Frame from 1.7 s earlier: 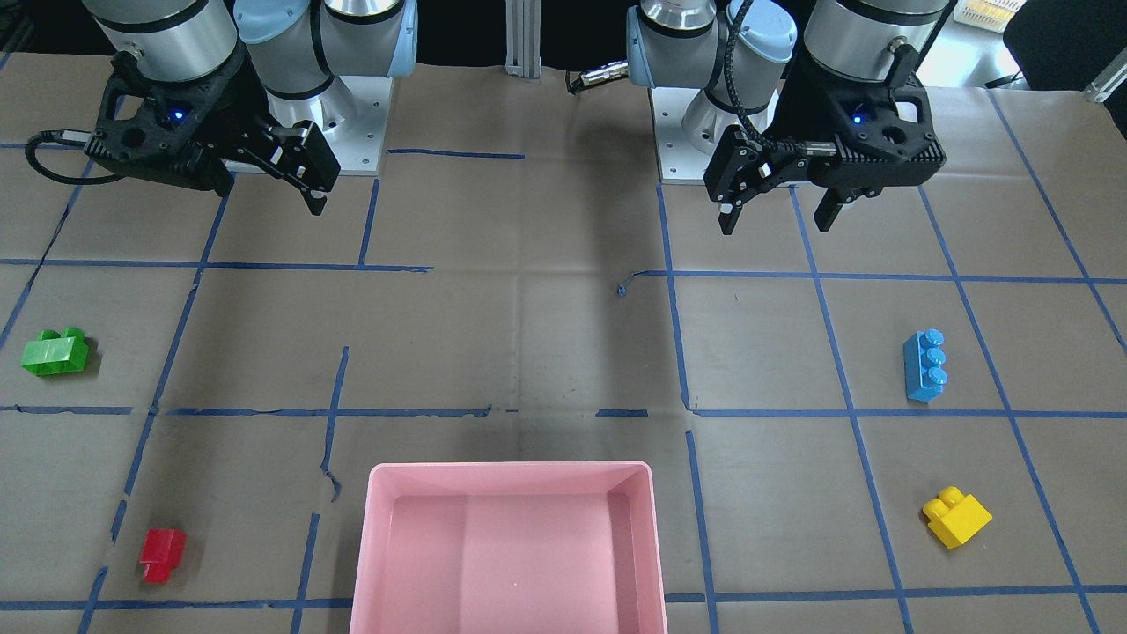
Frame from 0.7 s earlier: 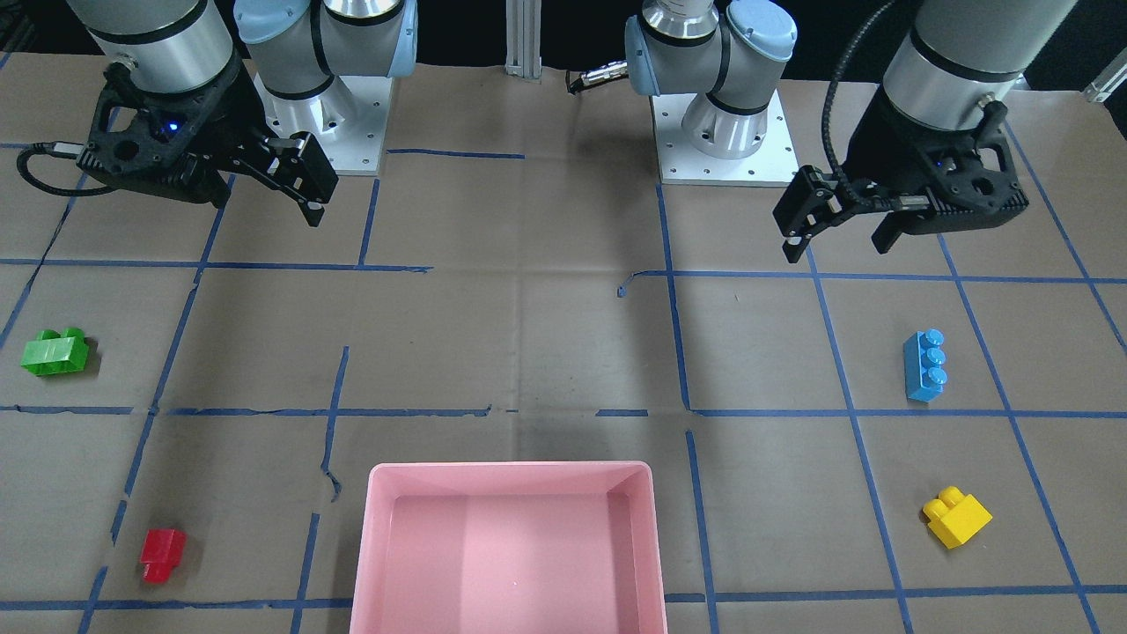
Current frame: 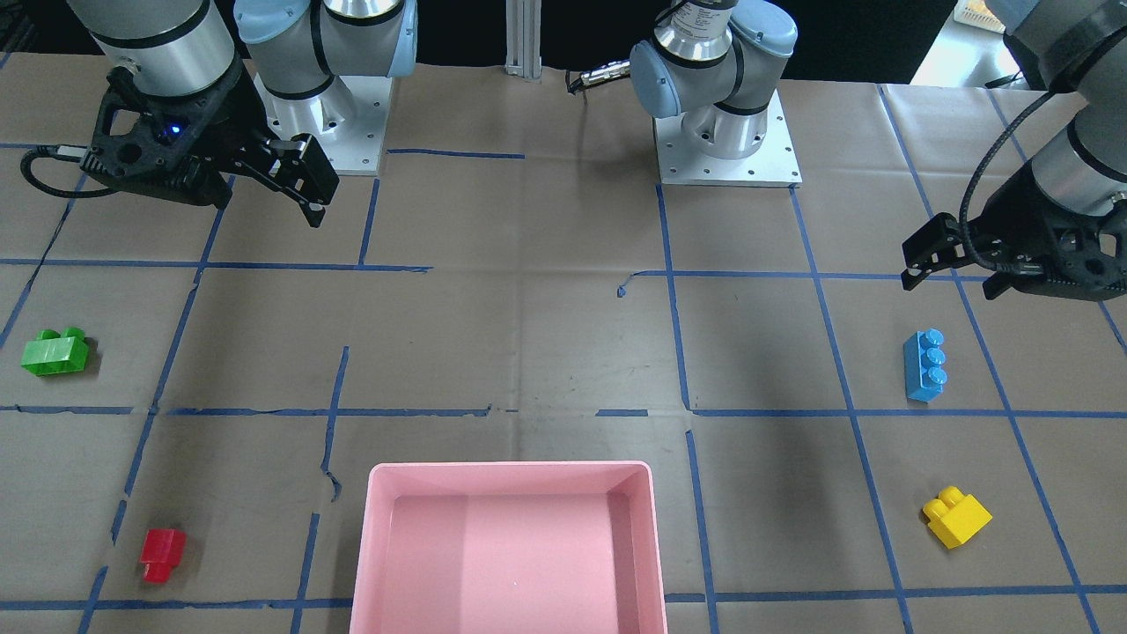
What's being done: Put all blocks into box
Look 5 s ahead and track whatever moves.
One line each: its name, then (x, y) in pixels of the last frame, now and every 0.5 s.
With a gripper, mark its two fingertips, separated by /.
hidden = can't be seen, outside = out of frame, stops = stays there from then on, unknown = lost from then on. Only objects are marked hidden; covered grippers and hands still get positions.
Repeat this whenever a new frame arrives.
blue block: (924, 365) (924, 365) (924, 365) (928, 371) (932, 381) (904, 405) (811, 458) (677, 508) (588, 531) (569, 533) (569, 533)
green block: (56, 352) (56, 352) (56, 352) (56, 352) (56, 352) (56, 352) (56, 352) (56, 352) (56, 352) (42, 372) (21, 402)
robot's left gripper: (979, 296)/(904, 287) (988, 365)/(920, 340) (972, 382)/(913, 356) (946, 387)/(893, 363) (936, 385)/(905, 373) (938, 416)/(914, 408) (847, 473)/(818, 468) (684, 526)/(653, 518) (604, 533)/(571, 521) (674, 545)/(599, 521) (895, 549)/(811, 531)
robot's right gripper: (318, 224)/(233, 207) (284, 231)/(198, 214) (157, 248)/(68, 236) (16, 244)/outside outside (18, 325)/outside (67, 332)/(1, 334) (88, 339)/(27, 342) (91, 341)/(31, 343) (74, 350)/(27, 352) (27, 384)/outside

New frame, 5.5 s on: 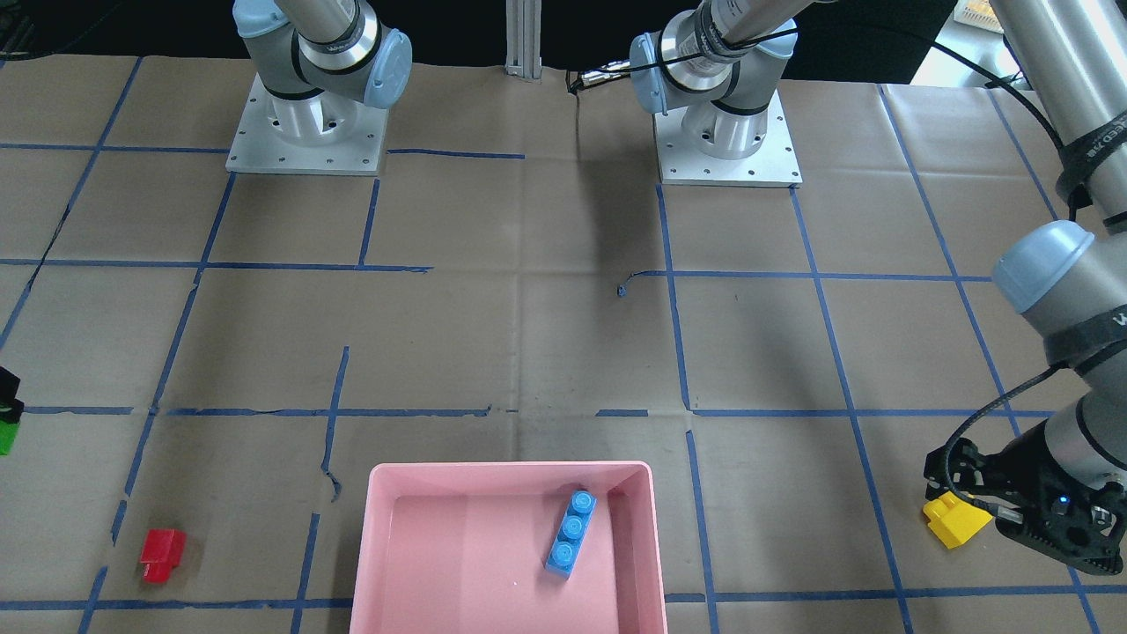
green block: (0, 432) (194, 474) (355, 521) (420, 565) (421, 583) stops
yellow block: (954, 518) (954, 518) (954, 518) (956, 518) (958, 516) (845, 523) (733, 530) (620, 537) (613, 533) (606, 530) (604, 528)
robot's left gripper: (1006, 531)/(927, 496) (1010, 537)/(943, 490) (979, 541)/(919, 493) (972, 534)/(918, 490) (970, 526)/(928, 497) (934, 516)/(887, 495) (788, 530)/(737, 522) (644, 532)/(590, 525) (626, 516)/(545, 502) (704, 398)/(619, 390) (762, 278)/(675, 273)
robot's right gripper: (20, 416)/outside (205, 443)/(133, 442) (400, 509)/(337, 504) (459, 545)/(404, 540) (468, 549)/(389, 541) (366, 538)/(280, 532) (204, 556)/(115, 558) (180, 566)/(101, 569) (192, 566)/(127, 568) (168, 567)/(140, 568) (133, 585)/(101, 586)

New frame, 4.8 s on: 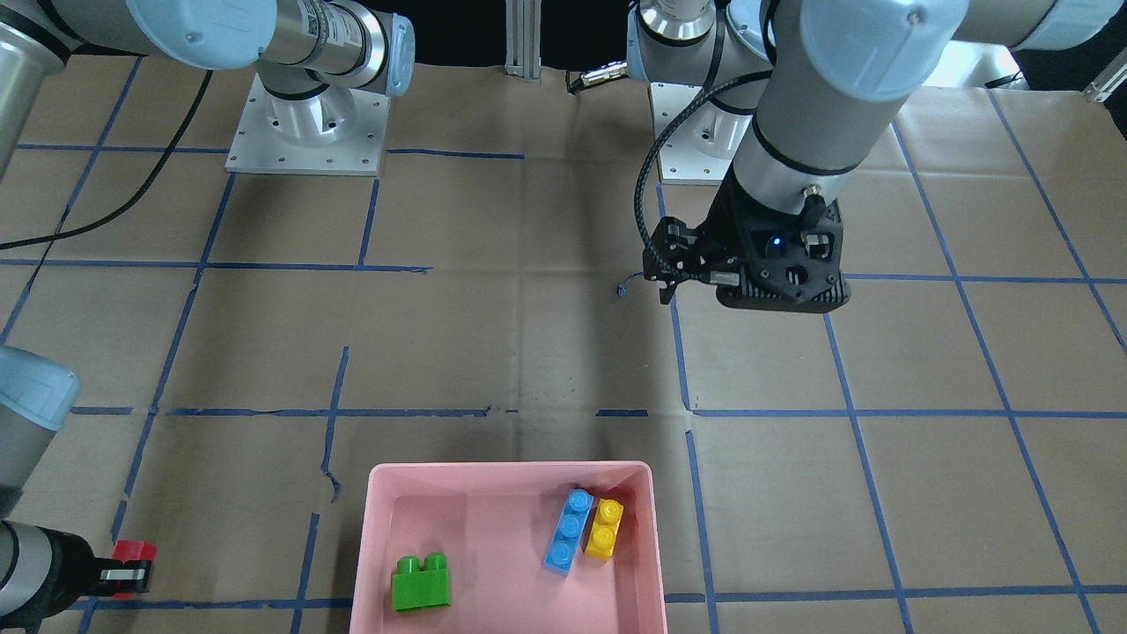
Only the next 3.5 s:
red block: (130, 569) (235, 551) (340, 534) hidden hidden hidden (410, 519) (410, 519)
robot's left gripper: (751, 307)/(665, 301) (772, 254)/(685, 250) (774, 236)/(688, 233) (776, 231)/(690, 227) stops
robot's right gripper: (147, 579)/(117, 580) (151, 581)/(117, 581) (347, 554)/(313, 551) (445, 567)/(415, 563) (460, 571)/(394, 563) (416, 531)/(327, 523) (310, 390)/(211, 384) (317, 269)/(224, 262)

